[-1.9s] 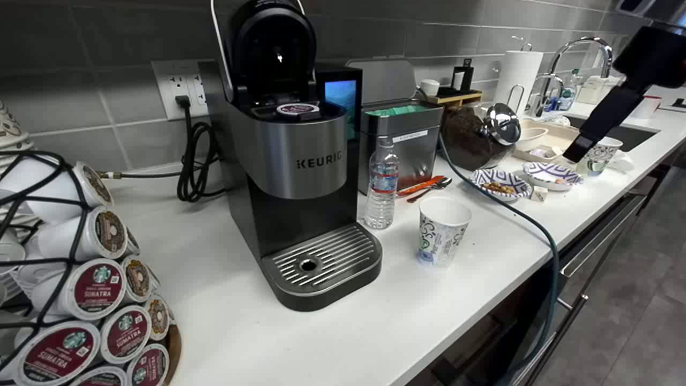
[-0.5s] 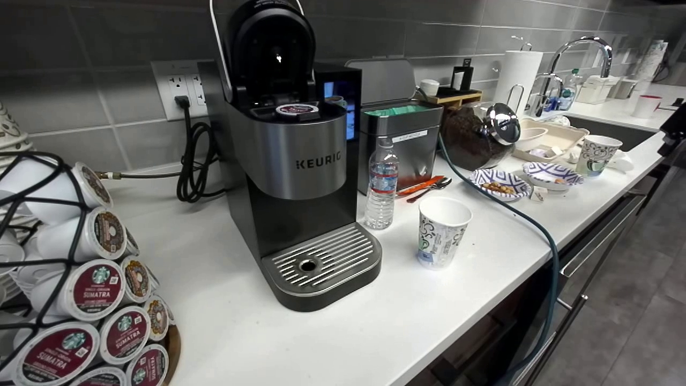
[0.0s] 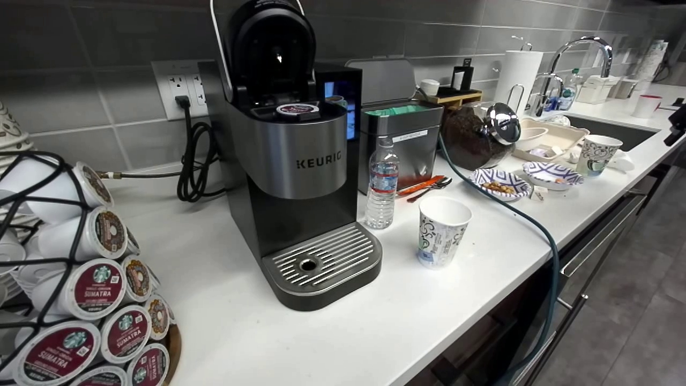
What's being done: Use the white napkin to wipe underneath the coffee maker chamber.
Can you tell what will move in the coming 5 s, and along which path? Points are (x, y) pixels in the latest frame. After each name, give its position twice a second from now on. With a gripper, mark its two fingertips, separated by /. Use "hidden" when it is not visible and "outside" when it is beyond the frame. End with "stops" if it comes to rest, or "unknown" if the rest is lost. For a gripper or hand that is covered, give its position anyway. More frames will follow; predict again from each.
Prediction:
white paper napkin: (618, 160) (618, 160) (618, 160) (618, 160) (618, 160) (618, 160) (618, 160) (616, 151) (633, 118) (632, 86) (623, 60)
gripper: outside/(669, 145) outside/(667, 137) (676, 153)/(642, 143) (671, 146)/(640, 137) (656, 154)/(629, 144) (639, 163)/(612, 152) (623, 162)/(612, 158) (622, 154)/(621, 154) (649, 115)/(648, 115) (658, 80)/(657, 79) (642, 55)/(642, 54)

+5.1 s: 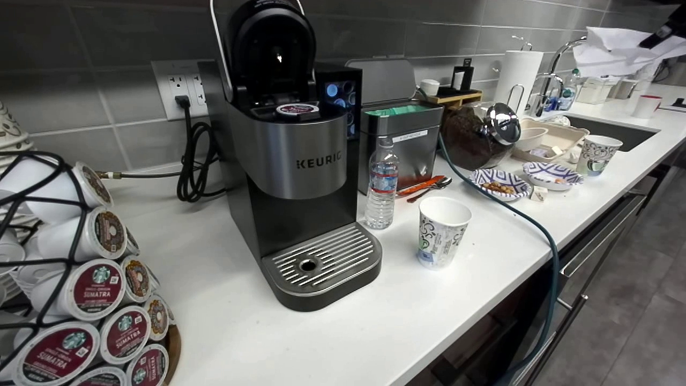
white paper napkin: (622, 53) (602, 46) (560, 18) (544, 17) (481, 69) (467, 174) (446, 205) (408, 236) (376, 250) (359, 249) (341, 248)
gripper: (644, 51)/(644, 50) (622, 39)/(622, 39) (589, 5)/(590, 4) (582, 3)/(584, 2) (510, 42)/(511, 42) (502, 153)/(502, 153) (484, 168)/(484, 168) (426, 220)/(426, 220) (392, 244)/(391, 245) (388, 241)/(387, 242) (361, 236)/(360, 236)

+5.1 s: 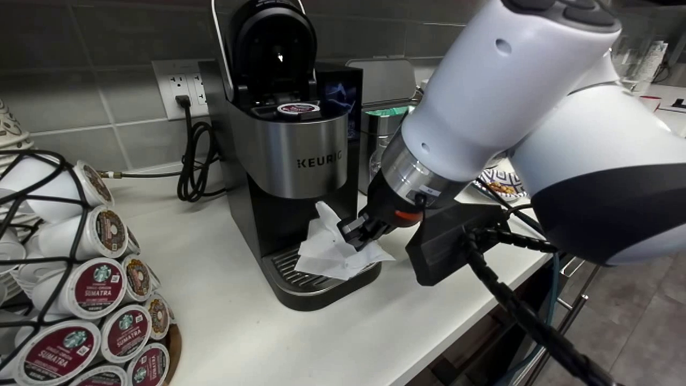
white paper napkin: (337, 248) (325, 260) (301, 256) (277, 268) (287, 264) (312, 251) (346, 238) (339, 239) (304, 248) (296, 251) (317, 242)
gripper: (359, 242)/(358, 242) (351, 264)/(350, 265) (324, 258)/(322, 258) (301, 279)/(299, 280) (308, 276)/(306, 277) (332, 260)/(331, 260) (365, 246)/(364, 246) (348, 247)/(347, 248) (306, 263)/(305, 264) (303, 266)/(302, 266) (322, 254)/(321, 255)

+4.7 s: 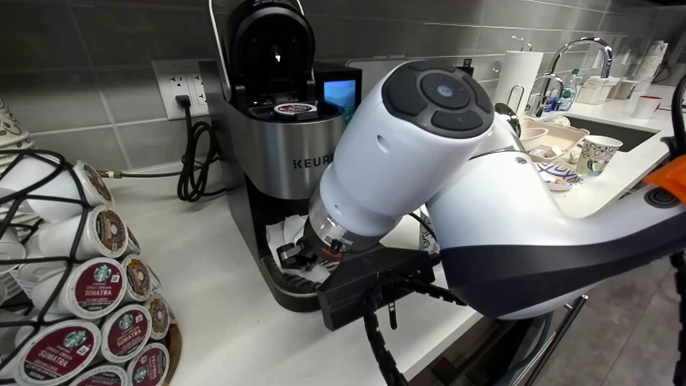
white paper napkin: (300, 249) (332, 237) (313, 247) (290, 258) (275, 275) (291, 289) (338, 281) (378, 251) (410, 210) (474, 187) (515, 181)
gripper: (310, 261)/(309, 261) (340, 248)/(339, 249) (369, 241)/(368, 242) (324, 261)/(323, 262) (291, 286)/(290, 287) (314, 304)/(313, 305) (365, 287)/(364, 288) (394, 257)/(393, 257) (397, 191)/(396, 191) (485, 199)/(484, 198) (544, 181)/(543, 181)

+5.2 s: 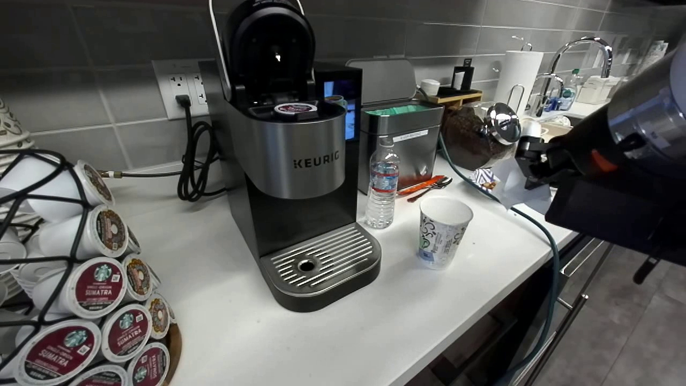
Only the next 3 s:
white paper napkin: (519, 177) (519, 155) (537, 175) (520, 171) (488, 195) (483, 203) (480, 219)
gripper: (531, 181)/(529, 181) (530, 151)/(528, 150) (548, 171)/(547, 171) (533, 168)/(533, 168) (495, 196)/(494, 196) (489, 197)/(481, 194) (521, 188)/(491, 185)

